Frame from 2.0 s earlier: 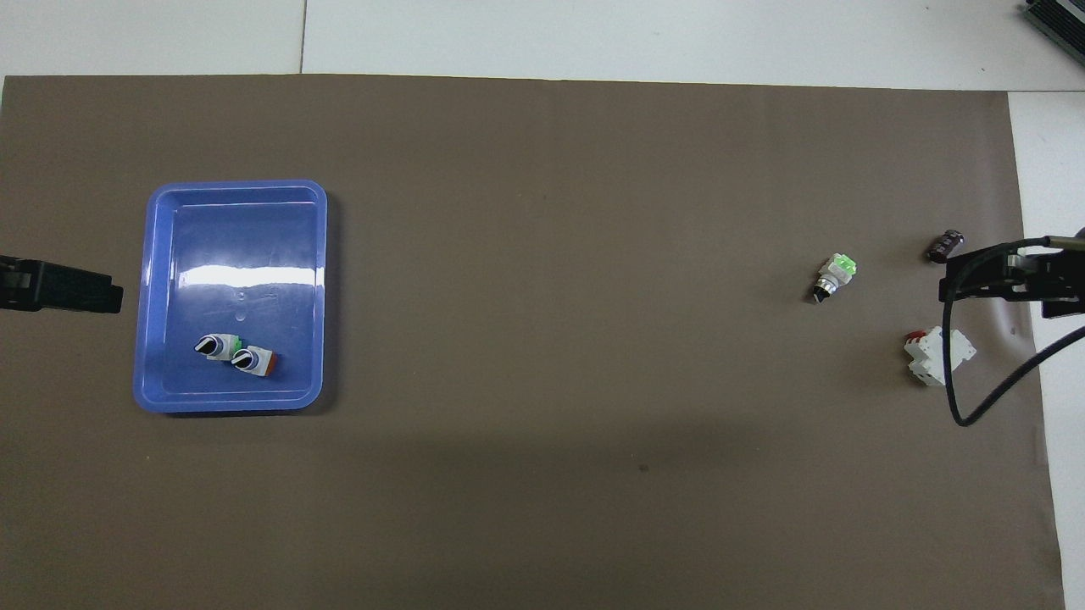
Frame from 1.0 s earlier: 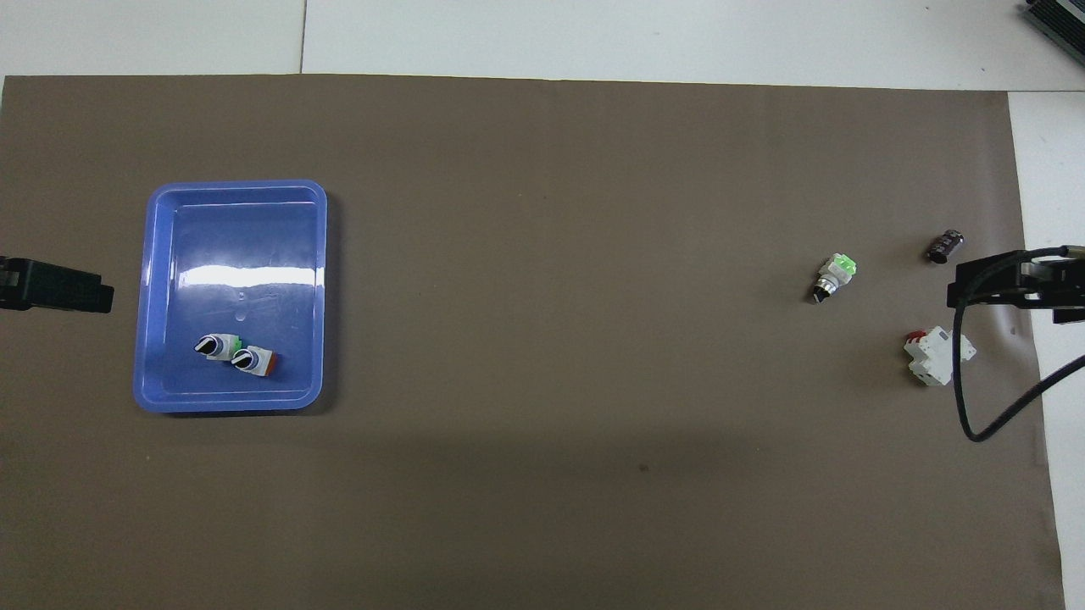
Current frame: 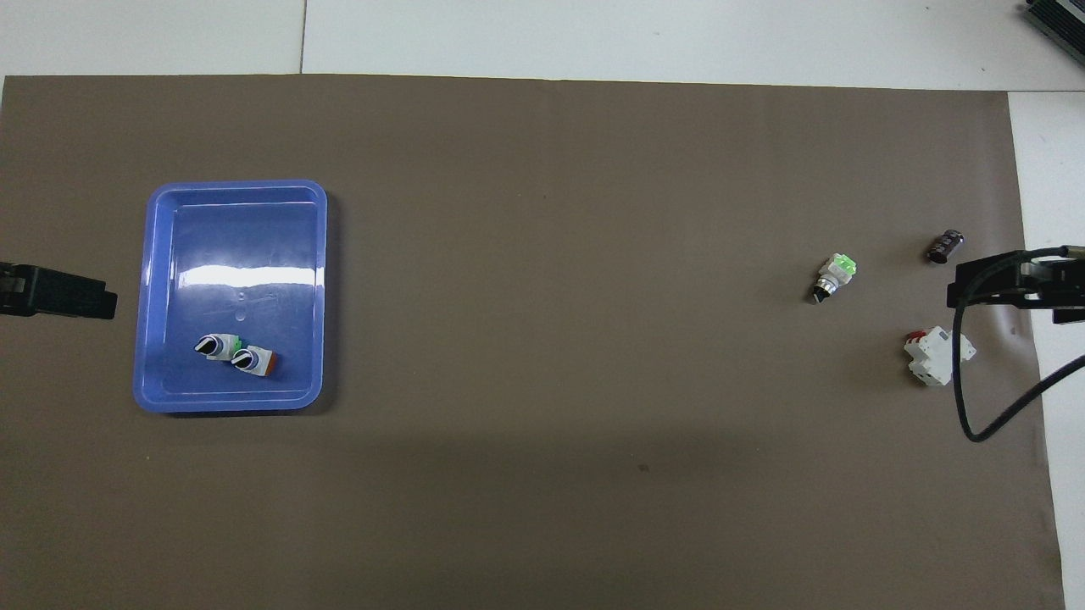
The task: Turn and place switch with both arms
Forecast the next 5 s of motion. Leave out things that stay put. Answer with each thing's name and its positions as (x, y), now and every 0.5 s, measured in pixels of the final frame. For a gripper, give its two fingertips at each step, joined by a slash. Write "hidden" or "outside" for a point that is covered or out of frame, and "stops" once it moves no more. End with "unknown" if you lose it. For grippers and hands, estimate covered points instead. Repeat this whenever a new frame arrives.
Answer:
green and white rotary switch: (834, 276) (834, 276) (834, 276) (834, 276) (834, 276) (834, 276) (826, 268) (796, 238) (744, 220) (586, 227) (505, 251)
robot's left gripper: (97, 302)/outside (97, 303)/outside (97, 303)/outside (98, 305)/outside (99, 310)/outside (103, 321)/outside (99, 328)/outside (111, 326)/(40, 311) (215, 327)/(169, 316) (322, 319)/(293, 312) (415, 274)/(387, 272)
robot's right gripper: (1055, 311)/(955, 296) (1045, 295)/(949, 274) (997, 259)/(916, 228) (912, 248)/(850, 218) (868, 273)/(820, 236) (851, 281)/(808, 247) (842, 280)/(823, 263) (812, 257)/(801, 231) (693, 243)/(689, 211) (563, 258)/(565, 225) (493, 293)/(492, 256)

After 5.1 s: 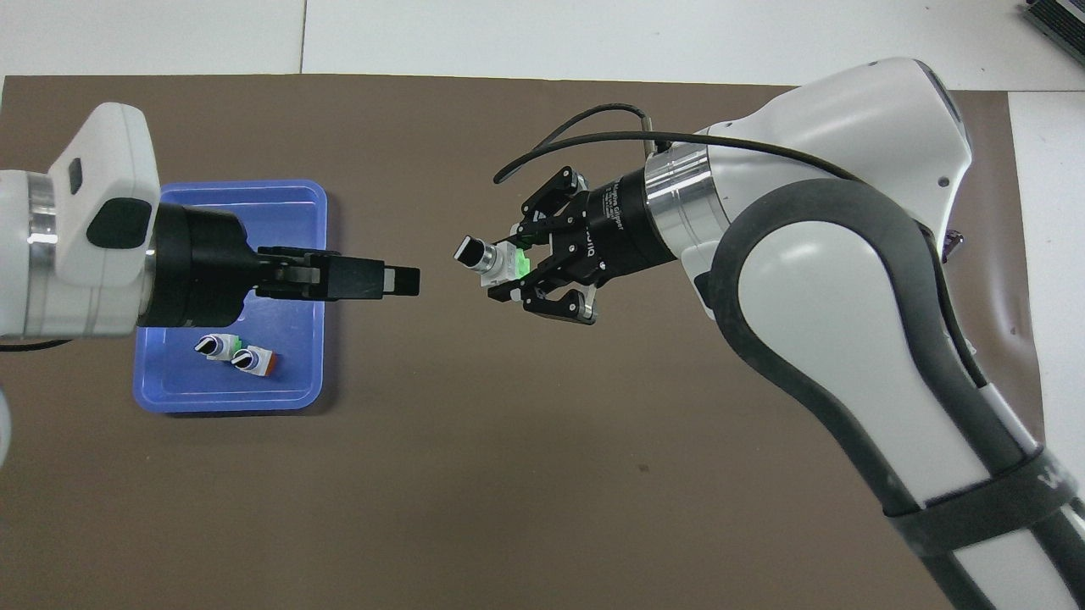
green and white rotary switch: (493, 259) (486, 276) (489, 280) (494, 282) (503, 288) (509, 285) (512, 281) (512, 281) (531, 294) (512, 296) (428, 300)
robot's left gripper: (429, 263)/(402, 264) (462, 271)/(434, 273) (455, 278)/(447, 279) (459, 278)/(453, 282) (473, 280)/(469, 289) (481, 270)/(479, 280) (482, 266)/(482, 277) (482, 266)/(482, 276) (504, 278)/(504, 288) (486, 278)/(486, 288) (404, 293)/(402, 301)
robot's right gripper: (488, 300)/(485, 262) (487, 309)/(483, 271) (489, 308)/(485, 270) (491, 310)/(486, 271) (501, 316)/(497, 278) (507, 312)/(503, 273) (509, 310)/(504, 272) (509, 310)/(504, 272) (504, 325)/(496, 257) (539, 335)/(519, 241) (648, 349)/(601, 265)

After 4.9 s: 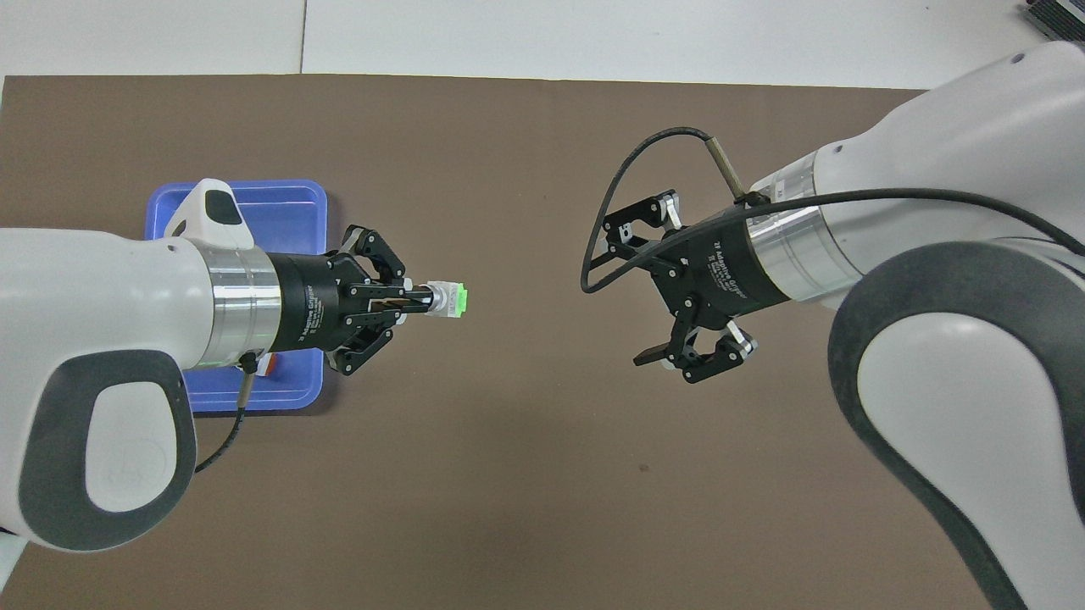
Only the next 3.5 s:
green and white rotary switch: (441, 300) (355, 303) (279, 312) (284, 320) stops
robot's left gripper: (420, 289)/(418, 298) (307, 304)/(304, 310) (259, 312)/(255, 316) (264, 323)/(260, 327) (270, 308)/(237, 319) (214, 282)/(139, 277) (129, 260)/(31, 241) (116, 287)/(15, 268)
robot's right gripper: (633, 353)/(589, 268) (766, 303)/(697, 247) (895, 254)/(811, 231) (1005, 267)/(914, 250) (997, 293)/(904, 278) (1025, 294)/(928, 287) stops

